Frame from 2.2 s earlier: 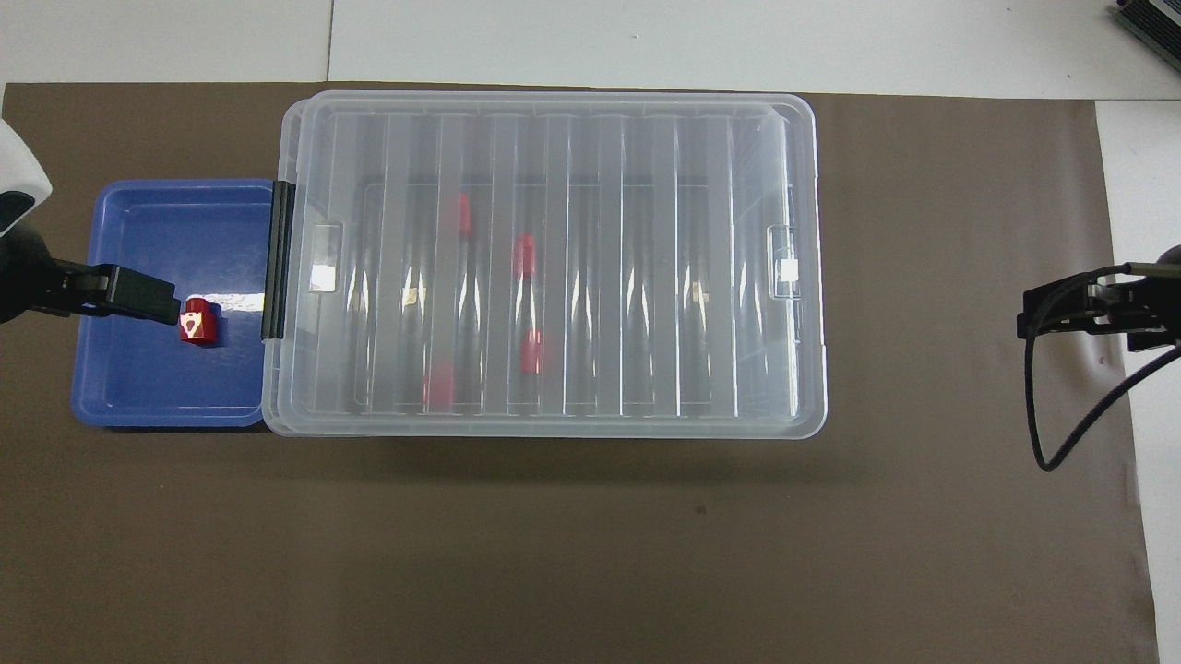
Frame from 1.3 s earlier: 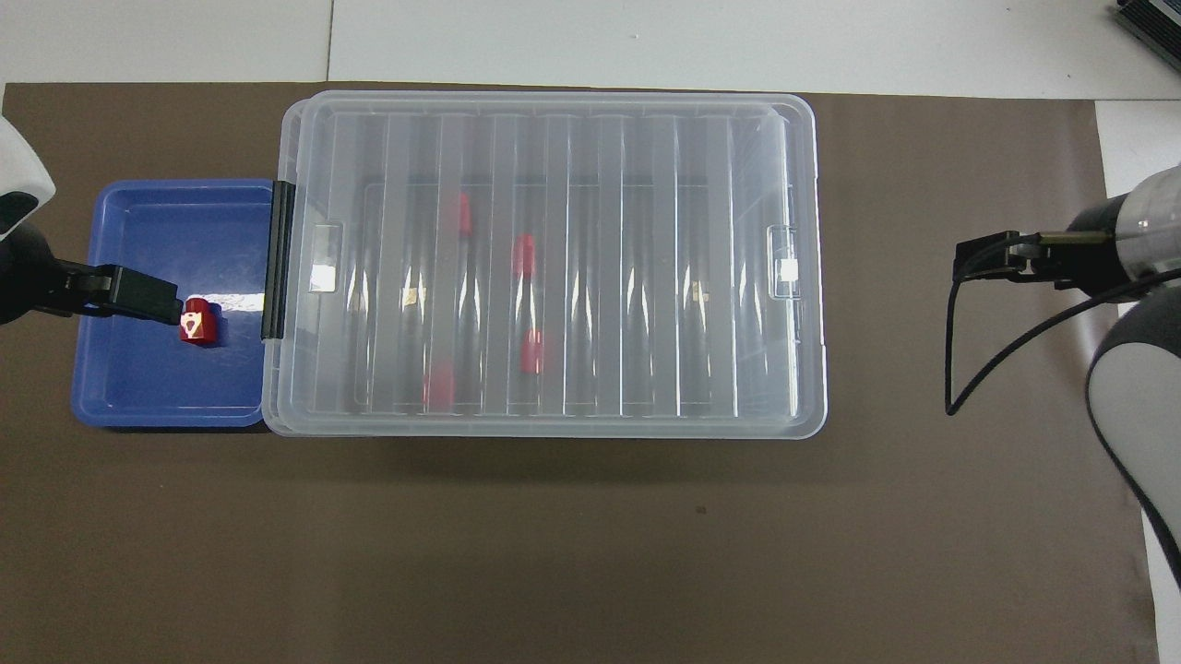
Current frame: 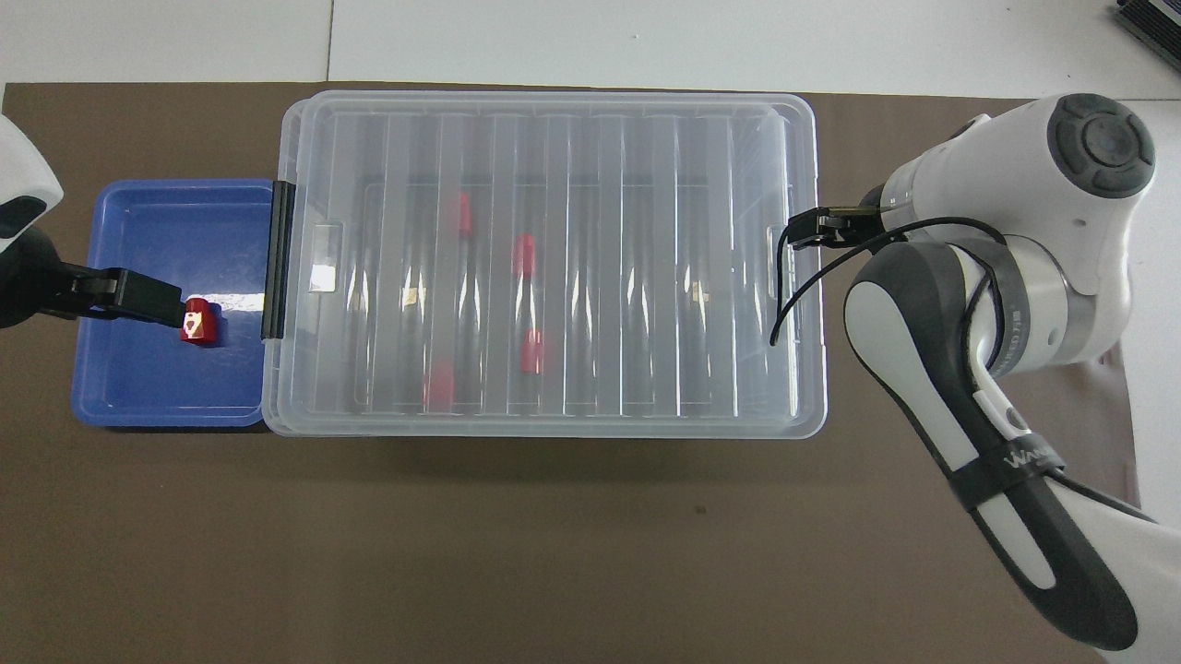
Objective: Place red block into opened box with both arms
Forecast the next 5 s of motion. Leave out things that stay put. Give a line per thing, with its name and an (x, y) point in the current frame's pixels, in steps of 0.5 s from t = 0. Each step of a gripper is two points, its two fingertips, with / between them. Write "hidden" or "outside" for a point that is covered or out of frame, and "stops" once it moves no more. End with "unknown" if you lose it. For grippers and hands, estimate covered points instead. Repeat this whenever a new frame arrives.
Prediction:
clear plastic lid: (550, 264) (607, 262) (647, 262) (694, 265) (728, 266) (739, 266) stops
red block: (197, 321) (197, 321) (197, 321) (197, 321) (197, 321) (197, 321) (197, 321) (197, 321) (200, 320) (186, 305) (165, 285)
robot's left gripper: (174, 313)/(73, 306) (165, 303)/(62, 296) (153, 290)/(57, 290) (179, 295)/(95, 298) (194, 310)/(122, 315) (215, 314)/(148, 319) (221, 316)/(155, 322) (227, 323)/(162, 328) (214, 324)/(188, 326) (206, 317)/(182, 319) (175, 293)/(148, 295)
robot's right gripper: (873, 245)/(800, 240) (930, 241)/(856, 234) (979, 244)/(901, 236) (1025, 250)/(946, 242) (1050, 254)/(970, 248) (1062, 255)/(980, 249) (1092, 254)/(1001, 246) (1129, 318)/(1030, 298) (1125, 324)/(1026, 304) (1093, 324)/(994, 308) (1110, 322)/(1010, 309)

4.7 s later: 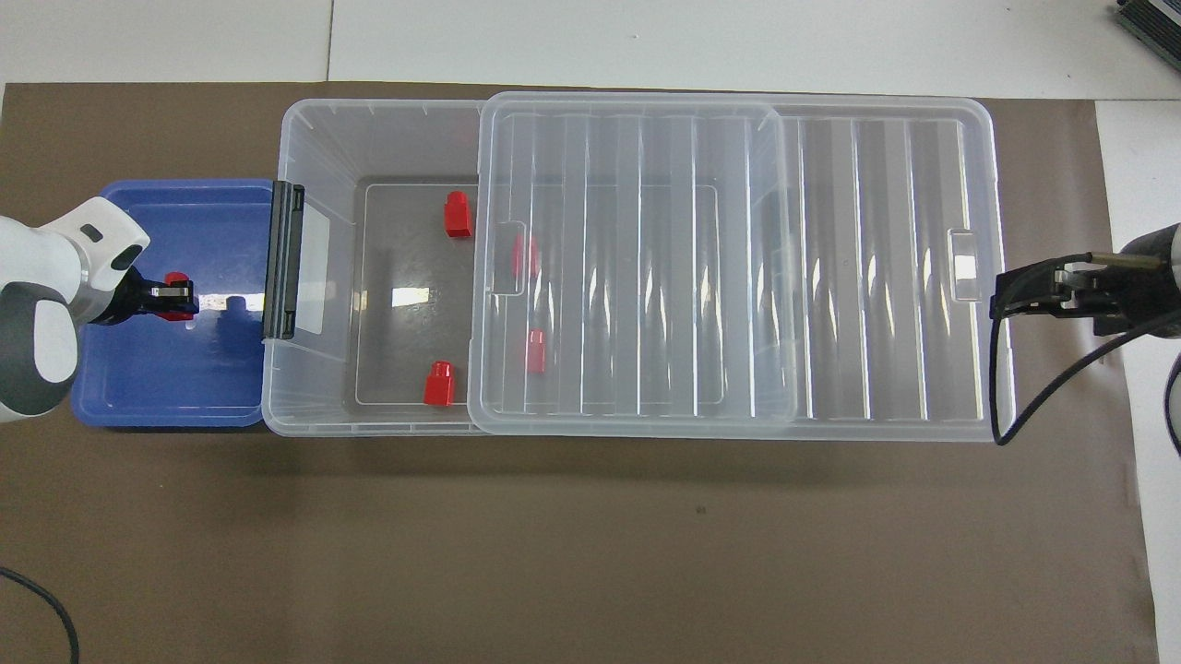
red block: (177, 297) (159, 279) (292, 269) (376, 283) (411, 303) (430, 310) stops
robot's left gripper: (194, 306)/(169, 308) (175, 279)/(146, 283) (259, 257)/(229, 268) (393, 273)/(367, 283) (424, 301)/(400, 309) (438, 307)/(416, 314) (444, 302)/(407, 312) (452, 293)/(392, 317) (428, 292)/(361, 319) (374, 288)/(288, 319) (211, 295)/(109, 305)
robot's right gripper: (1094, 324)/(996, 308) (1116, 320)/(1014, 308) (1115, 319)/(1014, 308) (1115, 319)/(1014, 308) (1115, 319)/(1014, 308) (1116, 319)/(1014, 308) (1117, 319)/(1015, 308) (1117, 319)/(1016, 308) (1097, 320)/(1030, 311) (1090, 282)/(1089, 282) (1047, 232)/(1046, 232)

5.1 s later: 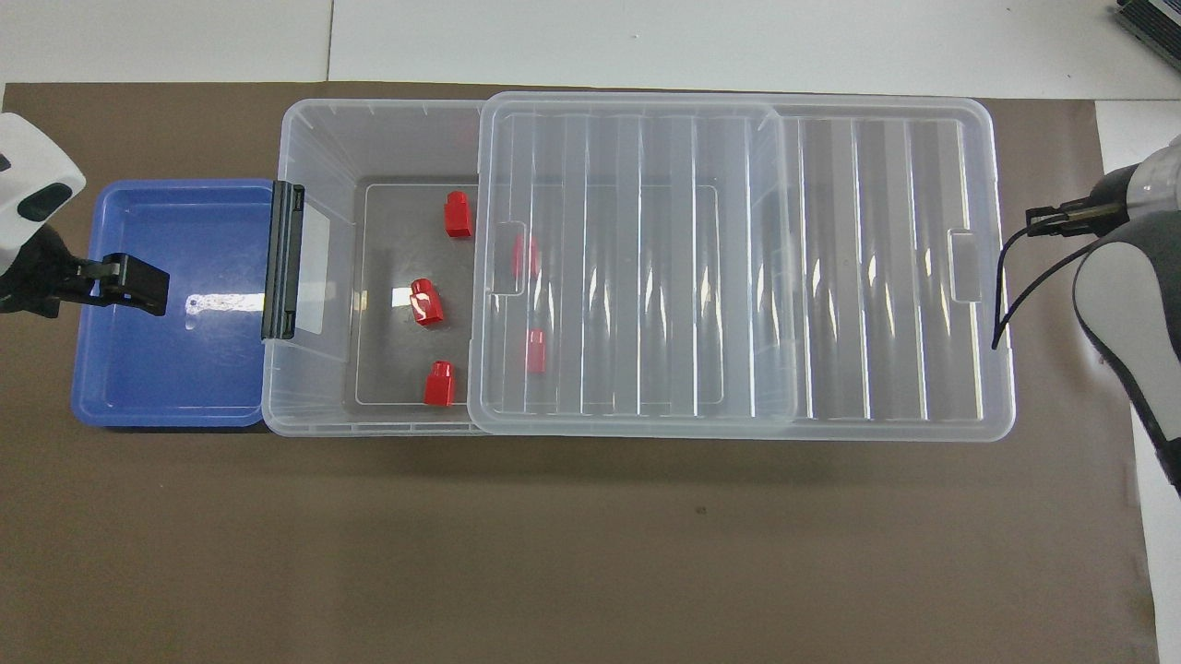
clear plastic lid: (740, 266) (739, 266) (699, 264) (648, 264) (598, 264) (568, 264) (553, 264) stops
robot's left gripper: (177, 299)/(75, 305) (130, 310)/(30, 307) (135, 311)/(35, 305) (141, 314)/(43, 309) (144, 314)/(46, 309) (147, 313)/(50, 308) (148, 311)/(51, 306) (143, 311)/(45, 307) (129, 315)/(28, 311) stops
robot's right gripper: (1037, 227)/(1037, 227) (1002, 221)/(1001, 221) (962, 212)/(961, 212) (906, 215)/(905, 215) (854, 222)/(854, 222) (827, 228)/(827, 228) (811, 232)/(811, 233) (896, 225)/(852, 228) (1091, 261)/(993, 255) (1135, 327)/(1034, 316) (1142, 328)/(1039, 320)

